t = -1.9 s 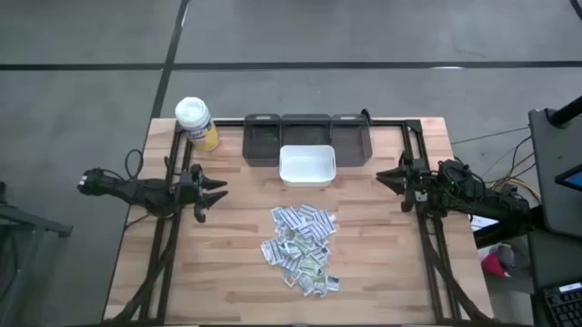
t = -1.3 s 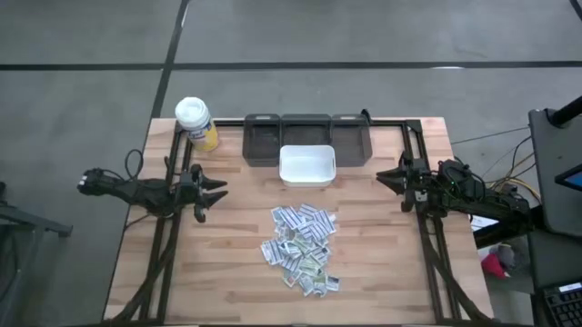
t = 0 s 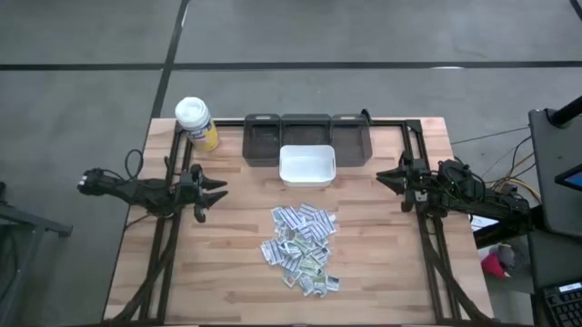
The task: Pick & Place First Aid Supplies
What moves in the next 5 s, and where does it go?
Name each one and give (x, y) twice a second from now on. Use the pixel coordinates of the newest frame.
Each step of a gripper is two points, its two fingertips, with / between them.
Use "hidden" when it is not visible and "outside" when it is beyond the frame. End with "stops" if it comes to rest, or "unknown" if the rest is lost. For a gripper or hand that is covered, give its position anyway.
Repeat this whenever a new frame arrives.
robot's left gripper: (227, 185)/(228, 193) (227, 185)/(228, 193) (227, 185)/(228, 194) (227, 185)/(228, 194) (227, 185)/(228, 194) (227, 184)/(228, 193) (221, 175)/(221, 183) (226, 182)/(225, 190) (239, 198)/(239, 207) stops
robot's right gripper: (375, 178)/(375, 176) (375, 178)/(375, 176) (378, 177)/(377, 175) (377, 173)/(376, 170) (349, 182)/(349, 179) (342, 194)/(343, 191) (343, 198)/(344, 196) (337, 207)/(337, 204) (334, 210)/(335, 207) (332, 210)/(333, 207) (326, 209)/(328, 204)

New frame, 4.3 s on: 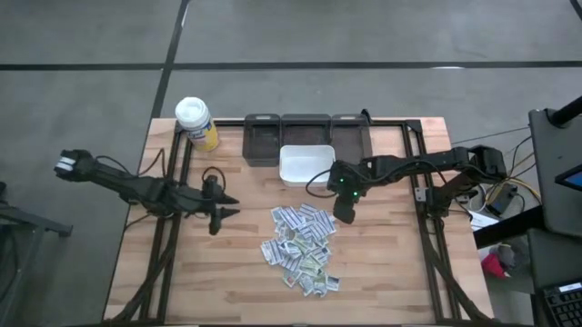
blue-and-white wipe packet: (324, 221) (324, 221) (324, 221) (324, 221) (323, 220) (323, 220) (328, 203) (337, 176) (346, 148) stops
robot's right gripper: (334, 210)/(334, 207) (327, 209)/(328, 206) (325, 206)/(328, 198) (326, 211)/(329, 203) (325, 215)/(328, 207) (328, 212)/(330, 208) (330, 212)/(330, 212) (334, 205)/(334, 205) (347, 150)/(347, 150) (357, 128)/(357, 128) (351, 136)/(351, 136)

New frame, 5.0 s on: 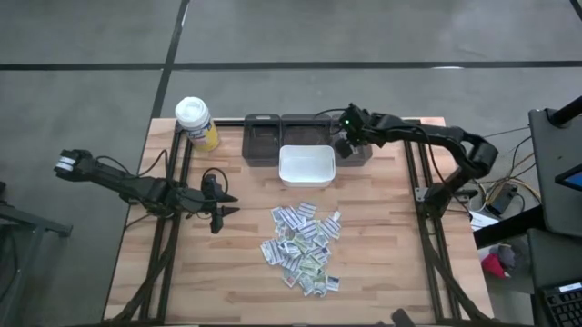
blue-and-white wipe packet: (330, 228) (330, 228) (330, 228) (330, 228) (330, 228) (330, 228) (329, 228) (326, 227) (323, 227) (323, 225) (318, 214)
robot's right gripper: (351, 136)/(351, 136) (349, 135)/(351, 133) (352, 168)/(355, 166) (342, 214)/(341, 210) (331, 220)/(330, 214) (334, 224)/(332, 216) (334, 223)/(332, 217) (328, 221)/(325, 215) (328, 218)/(327, 214) stops

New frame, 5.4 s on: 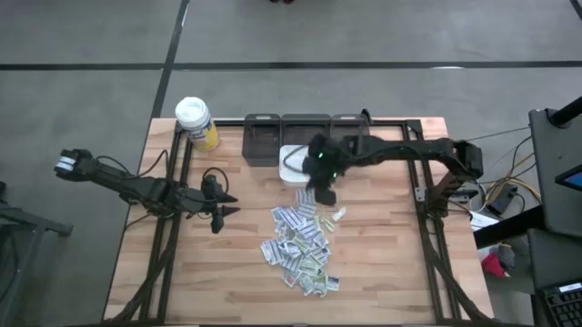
blue-and-white wipe packet: (306, 196) hidden (347, 139) (349, 142) hidden hidden hidden (350, 142) stops
robot's right gripper: (307, 185)/(307, 185) (355, 119)/(355, 119) (353, 131)/(353, 131) (353, 138)/(353, 138) (352, 137)/(353, 134) (343, 158)/(345, 154) (337, 193)/(337, 190) (323, 207)/(323, 203) (316, 214)/(316, 208) (318, 218)/(318, 212) (311, 211)/(311, 206)

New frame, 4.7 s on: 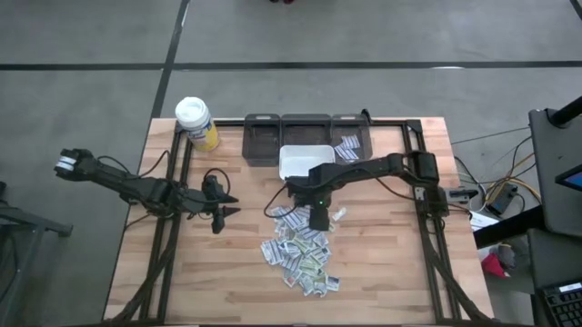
blue-and-white wipe packet: (306, 211) (306, 211) (306, 211) (306, 211) (306, 210) hidden hidden (346, 142) (347, 145) stops
robot's right gripper: (317, 216)/(317, 210) (307, 210)/(308, 203) (310, 209)/(311, 202) (312, 209)/(313, 203) (312, 205)/(312, 203) (309, 200)/(309, 200) (323, 170)/(323, 170) (353, 128)/(353, 128) (354, 136)/(354, 136) (353, 141)/(355, 138) (356, 157)/(359, 151)

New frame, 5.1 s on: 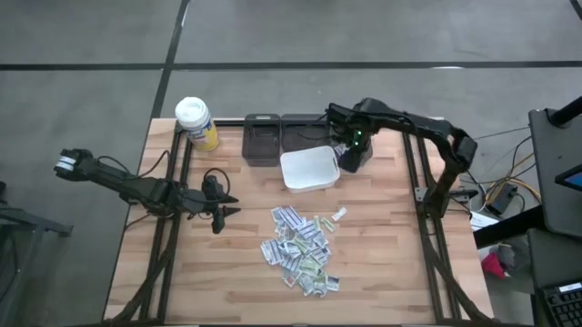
robot's right gripper: (351, 163)/(354, 156) (320, 194)/(320, 189) (301, 207)/(301, 205) (295, 198)/(295, 196) (290, 189)/(291, 187) (311, 215)/(310, 213) (306, 217)/(307, 212) (297, 213)/(298, 207) (297, 216)/(299, 210) stops

